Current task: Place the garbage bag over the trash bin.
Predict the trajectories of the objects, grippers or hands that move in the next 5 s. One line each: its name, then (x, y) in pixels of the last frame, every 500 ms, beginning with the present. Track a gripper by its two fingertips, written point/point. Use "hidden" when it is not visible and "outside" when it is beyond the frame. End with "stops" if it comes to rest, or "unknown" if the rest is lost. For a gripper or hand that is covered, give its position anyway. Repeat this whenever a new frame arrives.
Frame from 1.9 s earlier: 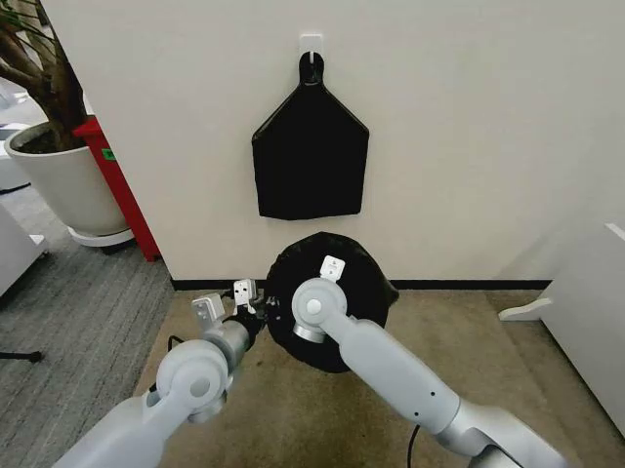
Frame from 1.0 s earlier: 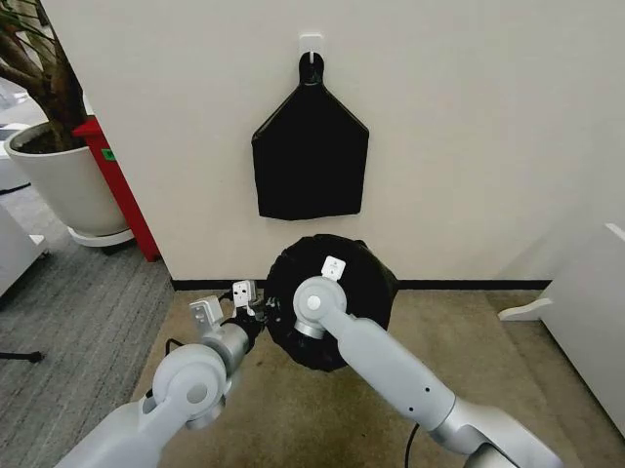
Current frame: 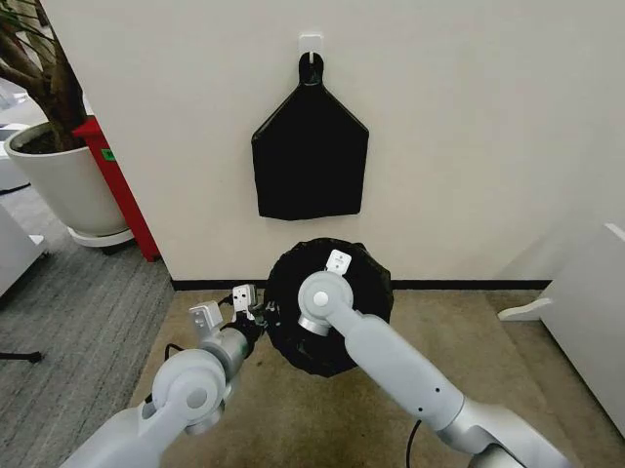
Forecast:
black garbage bag: (328, 307) (326, 309) (326, 308) (325, 303) (326, 302) (328, 302) (328, 300) (329, 300) (328, 299) (312, 298) (317, 309)
light green trash bin: (326, 309) (325, 311) (325, 310) (324, 306) (325, 305) (326, 305) (327, 303) (327, 303) (326, 302) (312, 301) (317, 313)
robot's left gripper: (282, 296)/(282, 296) (282, 298)/(282, 298) (278, 294)/(278, 294) (278, 290)/(279, 290) (278, 292)/(279, 292) (280, 292)/(280, 292) (280, 289)/(280, 289) (281, 287)/(281, 287) (280, 289)/(280, 289) (269, 296)/(269, 296) (270, 313)/(270, 313)
robot's right gripper: (323, 286)/(323, 286) (320, 292)/(320, 292) (319, 307)/(318, 307) (326, 307)/(326, 307) (333, 290)/(333, 290) (339, 291)/(339, 291) (334, 313)/(334, 313) (326, 299)/(326, 299) (325, 294)/(325, 294) (326, 248)/(326, 248) (429, 245)/(422, 245)

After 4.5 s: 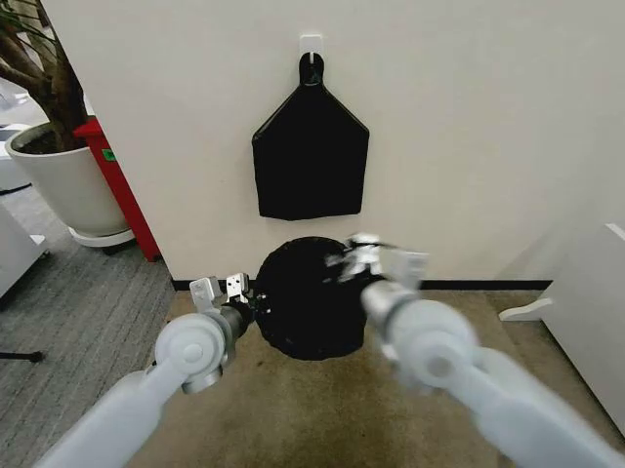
black garbage bag: (312, 298) (317, 309) (321, 320) (327, 332) (337, 346) (342, 351) stops
light green trash bin: (312, 301) (317, 313) (321, 325) (327, 337) (336, 351) (341, 357) stops
robot's left gripper: (269, 296)/(269, 296) (270, 313)/(270, 313) (270, 318)/(270, 318) (283, 331)/(283, 331) (296, 342)/(296, 342) (293, 351)/(299, 349) (282, 346)/(306, 340) (268, 308)/(300, 296) (170, 251)/(207, 254) (106, 337)/(157, 344) (119, 331)/(172, 336)
robot's right gripper: (326, 248)/(326, 248) (429, 245)/(422, 245) (460, 283)/(432, 279) (473, 292)/(430, 285) (472, 292)/(430, 283) (475, 293)/(432, 284) (470, 292)/(427, 282) (472, 293)/(429, 283) (485, 319)/(438, 313) (492, 320)/(444, 315) (492, 325)/(442, 323)

